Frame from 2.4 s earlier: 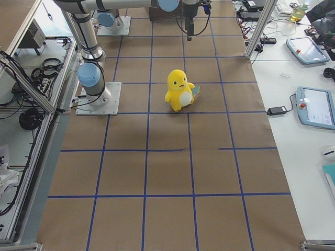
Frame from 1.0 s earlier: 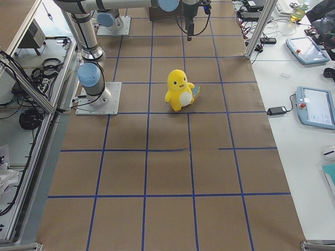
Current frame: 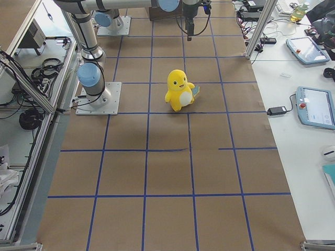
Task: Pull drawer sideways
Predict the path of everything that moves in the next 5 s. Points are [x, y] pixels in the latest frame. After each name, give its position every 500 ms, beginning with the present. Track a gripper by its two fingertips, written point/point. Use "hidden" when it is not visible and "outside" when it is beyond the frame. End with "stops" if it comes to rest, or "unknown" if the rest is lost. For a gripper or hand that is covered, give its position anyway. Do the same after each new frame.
robot's left gripper: outside/[175, 5] outside/[171, 8] outside/[171, 8] outside/[169, 9] outside/[171, 5] outside/[175, 4] outside/[175, 5] outside/[174, 4] stops

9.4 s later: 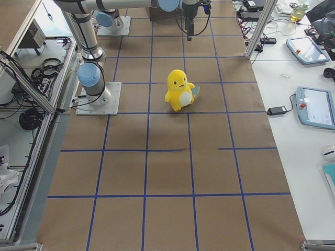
robot's left gripper: outside/[176, 1] outside/[176, 1] outside/[176, 2] [176, 0]/[176, 3] [177, 1]/[177, 3] [177, 2]/[177, 5] [178, 3]/[178, 6] [179, 5]/[179, 8] [179, 6]/[179, 9] stops

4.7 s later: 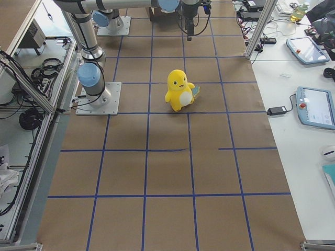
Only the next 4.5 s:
robot's left gripper: [179, 8]/[179, 10] [180, 8]/[180, 10] [181, 4]/[181, 12] [185, 4]/[185, 14] outside/[185, 4] outside outside stops

